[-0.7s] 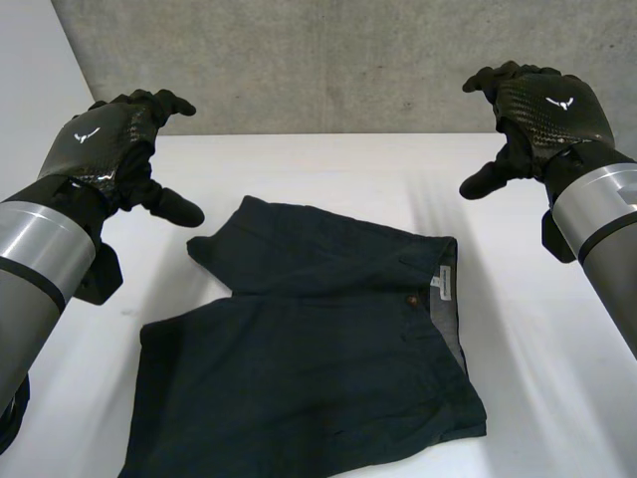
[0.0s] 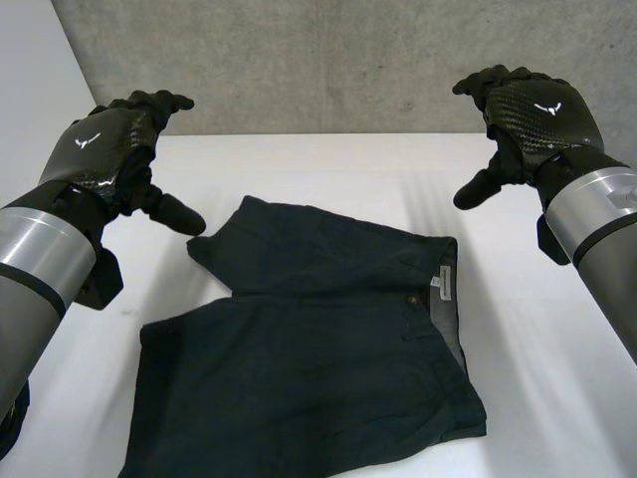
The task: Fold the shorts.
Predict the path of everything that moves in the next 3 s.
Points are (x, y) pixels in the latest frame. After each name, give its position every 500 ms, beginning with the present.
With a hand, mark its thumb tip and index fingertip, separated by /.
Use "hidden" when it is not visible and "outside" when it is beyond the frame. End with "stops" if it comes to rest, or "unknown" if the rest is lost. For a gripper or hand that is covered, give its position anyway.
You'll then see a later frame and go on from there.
dark green shorts: (299, 349) (299, 349) (299, 348) (299, 347) (299, 339) (299, 324) (299, 324)
left robot hand: (201, 228)/(191, 104) (201, 228)/(191, 105) (205, 236)/(197, 114) (209, 243)/(203, 123) (215, 308)/(217, 193) (220, 429)/(238, 322) (214, 429)/(235, 330)
right robot hand: (459, 202)/(456, 91) (444, 398)/(397, 311) (446, 400)/(409, 336) (448, 401)/(421, 361) (452, 377)/(435, 351) (459, 328)/(448, 300) (458, 332)/(447, 304)

